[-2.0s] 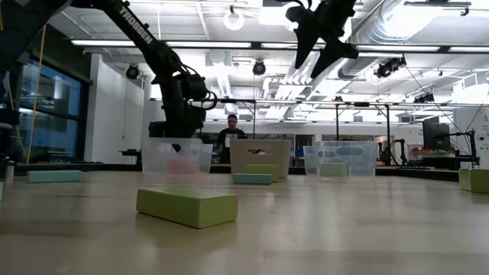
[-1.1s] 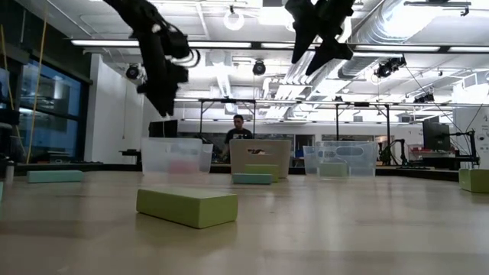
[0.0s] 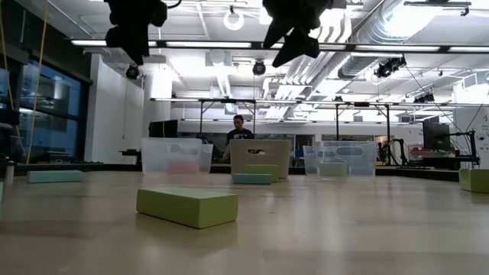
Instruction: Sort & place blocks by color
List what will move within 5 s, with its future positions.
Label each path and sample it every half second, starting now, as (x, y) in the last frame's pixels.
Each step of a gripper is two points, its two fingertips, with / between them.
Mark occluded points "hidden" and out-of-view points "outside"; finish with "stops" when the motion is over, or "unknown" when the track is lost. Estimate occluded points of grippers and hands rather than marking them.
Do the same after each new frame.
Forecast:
light blue block: (1, 192) (1, 192) (1, 192) (1, 192) (1, 192) (1, 192) (1, 192) (1, 192) (1, 192) (1, 193) (64, 145)
robot's left gripper: (141, 64)/(146, 57) (128, 39)/(128, 25) (104, 24)/outside (79, 43)/(83, 18) (53, 84)/(53, 67) outside outside outside outside outside (2, 153)/outside
robot's right gripper: (266, 50)/(274, 67) (272, 60)/(282, 72) (278, 64)/(285, 74) (279, 69)/(286, 78) (281, 76)/(289, 84) (283, 79)/(291, 86) (283, 79)/(291, 86) (283, 79)/(291, 86) (283, 79)/(291, 86) (283, 79)/(291, 86) (281, 72)/(289, 84)

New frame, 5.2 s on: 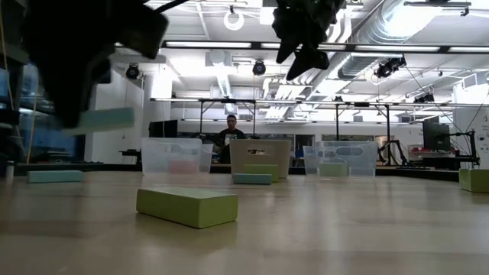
light blue block: (96, 121) (162, 86) (187, 81) (218, 55) (227, 48) (230, 47) (230, 47) (231, 50) (237, 66) (248, 89) (259, 113)
robot's left gripper: (71, 130)/(68, 127) (154, 94)/(152, 90) (175, 92)/(172, 90) (212, 68)/(209, 67) (222, 54)/(220, 53) (223, 59)/(221, 59) (223, 59)/(221, 59) (223, 60)/(221, 60) (226, 59)/(222, 59) (221, 60)/(219, 64) (215, 66)/(219, 67)
robot's right gripper: (279, 65)/(288, 80) (264, 45)/(277, 67) (247, 37)/(262, 59) (240, 32)/(255, 54) (232, 26)/(247, 49) (228, 34)/(243, 56) (224, 43)/(235, 59) (228, 49)/(231, 53) (232, 55)/(235, 58) (258, 84)/(260, 86) (264, 110)/(266, 111)

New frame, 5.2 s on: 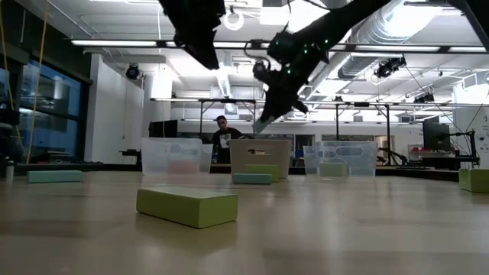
light blue block: (263, 123) (261, 133) (259, 142) hidden hidden hidden hidden hidden hidden hidden hidden
robot's left gripper: (212, 69)/(217, 70) (209, 72)/(215, 72) (210, 72)/(216, 72) (211, 72)/(216, 72) (211, 72)/(216, 72) (211, 72)/(216, 72) (211, 72)/(216, 72) (211, 72)/(216, 72) (210, 73)/(215, 72) (211, 73)/(216, 72) (193, 83)/(195, 82)
robot's right gripper: (262, 122)/(264, 123) (256, 144)/(259, 145) (249, 152)/(251, 153) (250, 155)/(253, 157) (253, 158)/(256, 160) (253, 158)/(257, 160) (252, 156)/(256, 158) (248, 142)/(256, 146) (264, 116)/(271, 121) (287, 104)/(296, 109) (339, 100)/(349, 100)

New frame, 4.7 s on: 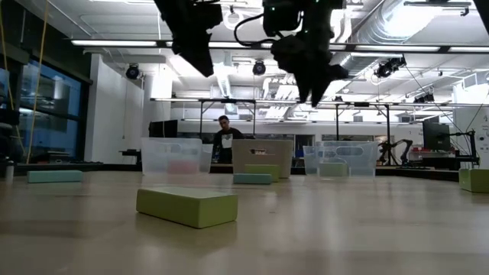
green block: (477, 180) (477, 180) (477, 180) (477, 180) (477, 180) (477, 180) (476, 180) (448, 162) (384, 118) (344, 92) (338, 105)
robot's left gripper: (208, 75)/(212, 74) (191, 83)/(192, 83) (190, 84)/(191, 84) (191, 83)/(192, 83) (192, 83)/(194, 83) (194, 82)/(196, 82) (199, 80)/(201, 80) stops
robot's right gripper: (304, 104)/(314, 107) (353, 95)/(362, 94) (417, 106)/(427, 101) (453, 120)/(475, 118) (457, 161)/outside (463, 183)/outside (464, 192)/outside (460, 183)/(482, 185) (373, 121)/(387, 125) (334, 92)/(342, 95) (336, 111)/(343, 112)

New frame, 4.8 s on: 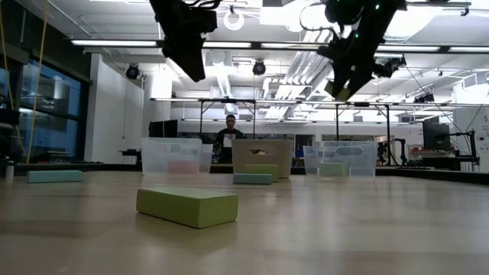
green block: (338, 91) (338, 126) (342, 147) (345, 156) (349, 158) (353, 165) (355, 170) stops
robot's left gripper: (198, 81)/(202, 79) (197, 81)/(203, 79) (197, 81)/(203, 79) (197, 81)/(203, 79) (197, 81)/(203, 79) (196, 81)/(202, 80) (180, 87)/(187, 85) (143, 91)/(150, 89) (123, 86)/(129, 84) (101, 80)/(103, 77) (72, 109)/(78, 108)
robot's right gripper: (335, 98)/(343, 100) (337, 133)/(344, 134) (347, 158)/(354, 159) (348, 163)/(356, 163) (349, 163)/(358, 163) (344, 158)/(356, 159) (324, 125)/(335, 126) (313, 99)/(322, 102) (312, 98)/(321, 101) (308, 97)/(317, 99) (306, 96)/(315, 99)

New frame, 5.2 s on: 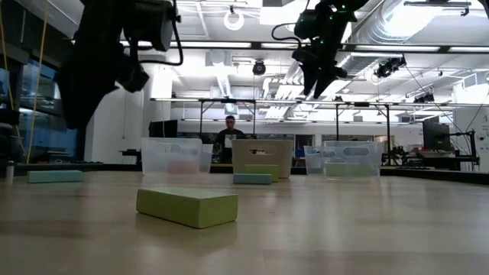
light blue block: (55, 176) (55, 176) (55, 176) (55, 176) (89, 163) (193, 111) (233, 81) (245, 82) (253, 121) (251, 149) hidden
robot's left gripper: (72, 128)/(78, 128) (59, 158)/(66, 160) (48, 174)/(56, 177) (47, 181)/(52, 183) (84, 167)/(87, 166) (202, 113)/(205, 109) (233, 79)/(235, 75) (245, 83)/(247, 81) (254, 124)/(256, 122) (249, 153)/(251, 150) (248, 155)/(251, 152)

